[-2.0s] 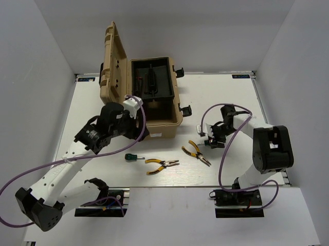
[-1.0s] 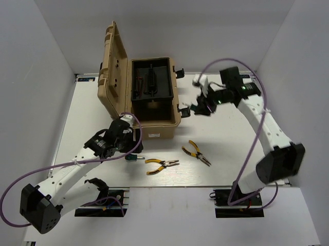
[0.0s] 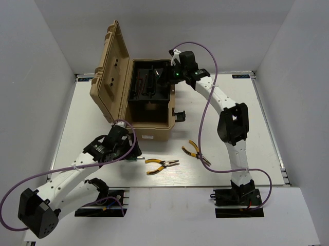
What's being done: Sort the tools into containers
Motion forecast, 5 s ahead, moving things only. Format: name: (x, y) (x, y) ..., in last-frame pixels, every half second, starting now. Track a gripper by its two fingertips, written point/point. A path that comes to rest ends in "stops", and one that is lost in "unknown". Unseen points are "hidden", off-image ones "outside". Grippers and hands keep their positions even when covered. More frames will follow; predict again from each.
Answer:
stubby green screwdriver: (160, 77) (157, 92) (157, 92) (157, 92) (157, 92) (157, 92) (157, 92) (157, 92) hidden (157, 92) (157, 92)
stubby green screwdriver: (134, 157) (134, 157) (134, 157) (134, 157) (134, 157) (135, 158) (138, 161) (155, 150) hidden hidden (163, 78)
robot's left gripper: (126, 156)/(140, 153) (127, 156)/(141, 152) (121, 164)/(133, 155) (123, 163)/(134, 152) (124, 163)/(133, 153) (127, 159)/(132, 154) (127, 161)/(133, 156) (151, 143)/(157, 145) (165, 92)/(172, 95) (149, 70)/(156, 70) (154, 75)/(162, 76)
robot's right gripper: (158, 82)/(163, 81) (158, 81)/(166, 80) (179, 86)/(179, 86) (197, 117)/(197, 117) (202, 121)/(202, 121) (203, 120)/(203, 120) (205, 121)/(207, 120) (208, 124)/(208, 124) (210, 126)/(212, 125) (209, 128)/(212, 126) (206, 132)/(212, 129)

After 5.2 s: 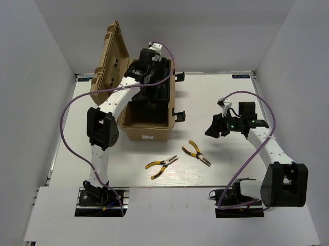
yellow-handled pliers: (196, 153) (196, 153) (196, 153) (198, 154) (203, 157) (192, 130) (166, 101) hidden hidden (148, 121) (148, 121)
robot's left gripper: (153, 72)/(164, 74) (150, 97)/(153, 98) (145, 129)/(152, 139) (144, 132)/(151, 143) (145, 131)/(151, 142) (145, 131)/(152, 142) (148, 137)/(151, 140) (151, 142)/(156, 149) (150, 151)/(157, 159) (151, 154)/(158, 162) (152, 159)/(158, 167)
robot's right gripper: (205, 133)/(211, 130) (198, 140)/(202, 137) (195, 145)/(201, 141) (196, 144)/(199, 142) (199, 148)/(199, 148) (190, 114)/(191, 113) (162, 87)/(163, 87) (153, 87)/(154, 87) (153, 98)/(158, 96) (195, 102)/(195, 102) (208, 128)/(208, 128)

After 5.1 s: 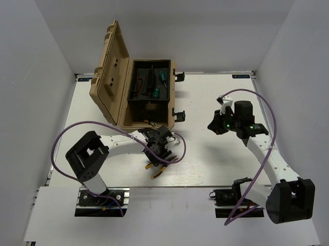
yellow-handled pliers: (161, 166) (163, 168) (163, 143) (162, 118) hidden hidden (146, 115) (146, 115) (146, 115) (146, 115) hidden
tan toolbox with hinged lid: (136, 89) (136, 89) (136, 89) (136, 89) (136, 89) (136, 89) (136, 89) (136, 89) (136, 89) (140, 89) (145, 92)
robot's left gripper: (153, 160)/(157, 165) (155, 164)/(156, 166) (175, 145)/(176, 147) (147, 104)/(149, 106) (140, 103)/(141, 104) (137, 102)/(145, 106) (131, 79)/(131, 79) (77, 63)/(78, 63) (55, 64)/(55, 63) (90, 86)/(91, 86) (121, 81)/(126, 82)
robot's right gripper: (208, 126)/(208, 126) (212, 124)/(212, 124) (215, 123)/(215, 123) stops

